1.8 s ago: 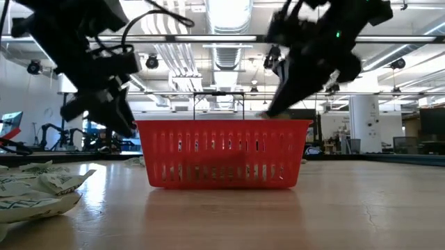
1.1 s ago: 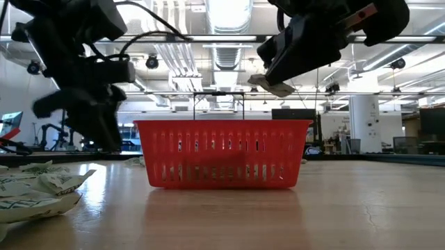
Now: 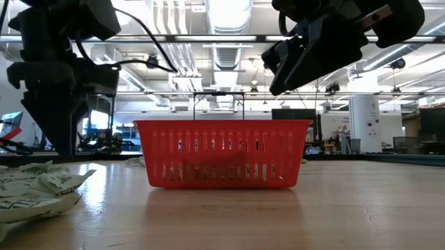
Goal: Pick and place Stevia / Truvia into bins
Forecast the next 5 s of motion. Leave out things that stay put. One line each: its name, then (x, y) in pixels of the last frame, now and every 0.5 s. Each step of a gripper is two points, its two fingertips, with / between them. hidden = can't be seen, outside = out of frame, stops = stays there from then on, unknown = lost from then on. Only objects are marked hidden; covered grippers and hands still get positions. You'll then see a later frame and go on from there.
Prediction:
white sweetener packet: (38, 167) (50, 160) (63, 153) (82, 149) (93, 158) (99, 167) (103, 169) (112, 157) (131, 134) (163, 93) (179, 83)
white sweetener packet: (46, 172) (52, 168) (59, 165) (76, 162) (85, 169) stops
robot's left gripper: (68, 157)/(64, 155) (57, 172)/(52, 174) (60, 170)/(59, 170) (106, 150)/(106, 150) (108, 163)/(104, 165) (115, 168)/(110, 169) (118, 166)/(113, 168) (119, 164)/(119, 164) (155, 121)/(155, 121) (178, 80)/(178, 80) (194, 58)/(194, 58)
robot's right gripper: (286, 89)/(274, 93) (286, 90)/(275, 94) (286, 91)/(276, 94) (285, 96)/(278, 98) (287, 97)/(280, 100) (287, 98)/(280, 100) (288, 98)/(280, 100) (287, 98)/(281, 100) (289, 100)/(283, 102) (300, 117)/(295, 118) (301, 120)/(296, 120)

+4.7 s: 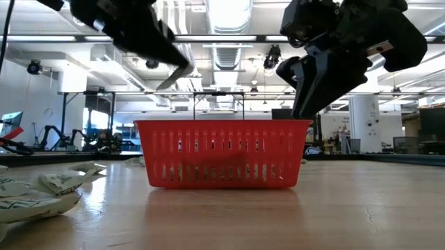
white sweetener packet: (175, 76) (182, 87) (185, 88) hidden hidden hidden hidden hidden hidden hidden hidden
white sweetener packet: hidden hidden hidden hidden hidden hidden hidden hidden hidden (272, 85) (260, 73)
robot's left gripper: (187, 63)/(187, 63) (196, 73)/(196, 73) (198, 82)/(196, 81) (176, 96)/(164, 93) (123, 123)/(113, 123) (116, 131)/(107, 131) (117, 130)/(108, 130) (116, 133)/(107, 133) (114, 138)/(104, 139) stops
robot's right gripper: (302, 119)/(296, 119) (301, 121)/(296, 121) (302, 121)/(297, 121) (296, 126)/(294, 123) (271, 138)/(271, 137) (273, 166)/(272, 164) (273, 167)/(272, 166) (271, 162)/(271, 162) (271, 117)/(271, 117) (284, 96)/(284, 96) (271, 90)/(271, 90)

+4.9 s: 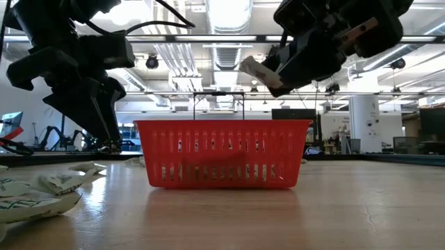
white sweetener packet: (88, 169) (88, 169) (88, 169) (87, 170) (86, 171) (89, 162) (129, 122) (179, 58) (184, 78) hidden hidden
robot's left gripper: (115, 137)/(106, 138) (113, 141)/(104, 142) (109, 143)/(101, 143) (92, 157)/(85, 160) (84, 169)/(76, 172) (81, 166)/(80, 166) (126, 124)/(126, 124) (177, 59)/(177, 59) (180, 85)/(180, 85) (182, 87)/(178, 86) (181, 96)/(166, 92)
robot's right gripper: (272, 85)/(272, 85) (269, 88)/(268, 88) (276, 85)/(265, 91) (276, 89)/(267, 94) (276, 91)/(268, 95) (278, 93)/(271, 97) (301, 132)/(299, 131) (304, 136)/(302, 135) (302, 135)/(300, 134) (299, 133)/(297, 132) (273, 120)/(276, 119)

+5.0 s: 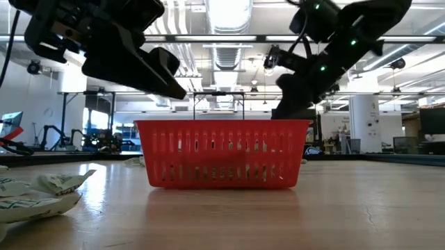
white sweetener packet: hidden hidden hidden hidden hidden (261, 99) (263, 67) hidden hidden hidden hidden
robot's left gripper: (181, 96)/(166, 92) (154, 84)/(143, 76) (146, 83)/(136, 74) (143, 89)/(132, 81) (140, 93)/(129, 85) (128, 110)/(117, 104) (117, 126)/(106, 121) (114, 126)/(105, 120) (100, 122)/(80, 108) (92, 173)/(66, 164) (94, 173)/(68, 164)
robot's right gripper: (273, 120)/(276, 119) (266, 143)/(271, 142) (260, 165)/(268, 162) (264, 164)/(266, 163) (256, 143)/(256, 143) (251, 108)/(251, 108) (249, 58)/(249, 58) (249, 75)/(246, 77) (261, 82)/(251, 88) (276, 83)/(267, 88) (276, 82)/(267, 87)

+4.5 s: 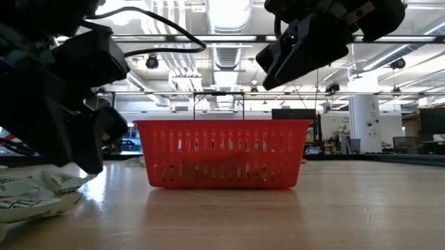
white sweetener packet: (63, 183) (63, 183) (63, 183) (47, 182) (102, 113) (168, 68) hidden hidden hidden hidden hidden
robot's left gripper: (92, 173)/(66, 164) (94, 173)/(68, 164) (88, 189)/(63, 183) (64, 183)/(63, 182) (117, 115)/(116, 114) (179, 70)/(179, 70) (191, 87)/(191, 87) (191, 91)/(182, 89) (161, 84)/(150, 78) (153, 88)/(141, 82) (155, 87)/(143, 81)
robot's right gripper: (276, 83)/(267, 88) (276, 82)/(267, 87) (275, 82)/(268, 86) (275, 82)/(268, 86) (297, 99)/(291, 102) (308, 121)/(305, 120) (311, 124)/(309, 123) (306, 121)/(305, 119) (296, 123)/(297, 121) (292, 138)/(295, 138) (294, 150)/(302, 149)

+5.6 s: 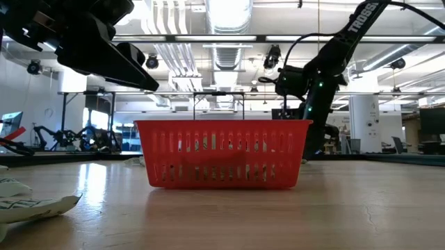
white sweetener packet: (296, 161) (295, 161) hidden hidden (254, 76) (257, 53) (258, 39) hidden hidden hidden hidden
robot's left gripper: (155, 87)/(143, 81) (155, 86)/(143, 81) (155, 86)/(143, 81) (155, 87)/(143, 81) (154, 87)/(143, 81) (154, 87)/(143, 81) (154, 87)/(143, 81) (89, 122)/(62, 108) (45, 133)/outside (25, 188)/outside (15, 190)/outside
robot's right gripper: (297, 163)/(305, 161) (300, 162)/(301, 162) (290, 154)/(290, 154) (269, 115)/(269, 115) (260, 68)/(259, 68) (270, 52)/(268, 53) (274, 53)/(266, 59) (278, 55)/(266, 64) (279, 58)/(268, 65) (281, 61)/(271, 68) (281, 61)/(271, 68)

